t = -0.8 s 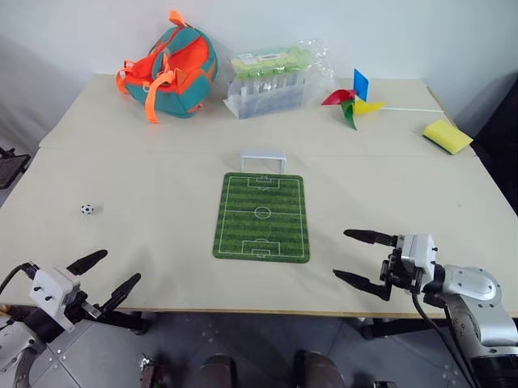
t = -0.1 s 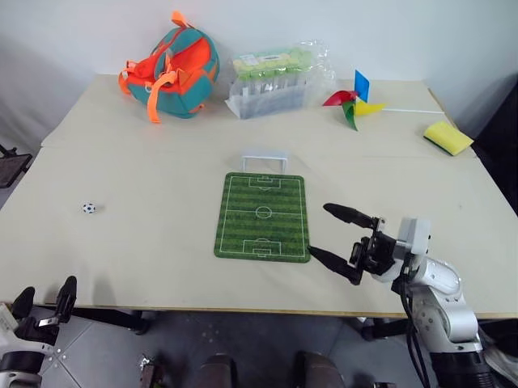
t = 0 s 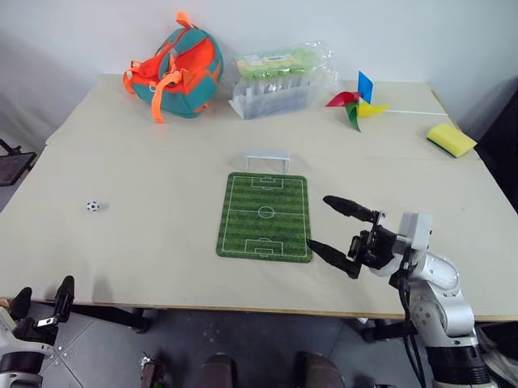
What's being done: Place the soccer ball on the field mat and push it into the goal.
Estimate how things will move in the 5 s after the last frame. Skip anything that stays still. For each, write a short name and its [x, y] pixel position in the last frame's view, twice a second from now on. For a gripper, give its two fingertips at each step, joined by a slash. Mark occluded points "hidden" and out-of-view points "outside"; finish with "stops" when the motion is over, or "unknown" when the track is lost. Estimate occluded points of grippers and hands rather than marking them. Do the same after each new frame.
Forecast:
small black and white soccer ball: [92, 206] [84, 210] hidden hidden hidden [266, 243] [264, 244] [264, 244] [266, 237] [258, 204] [249, 183]
left gripper: [29, 288]/[71, 276] [52, 203]/[93, 197] [69, 204]/[93, 201] [98, 205]/[110, 205] [186, 221]/[193, 227] [274, 236]/[275, 250] [266, 230]/[266, 253] [258, 241]/[259, 263] [269, 249]/[270, 255] [264, 192]/[267, 198] [247, 175]/[250, 180]
right gripper: [323, 198]/[307, 241] [321, 196]/[303, 235] [320, 198]/[302, 236] [325, 203]/[307, 241] [349, 223]/[333, 263] [373, 242]/[359, 286] [366, 238]/[351, 282] [360, 233]/[346, 276] [362, 230]/[345, 269] [376, 221]/[349, 254] [384, 213]/[351, 239]

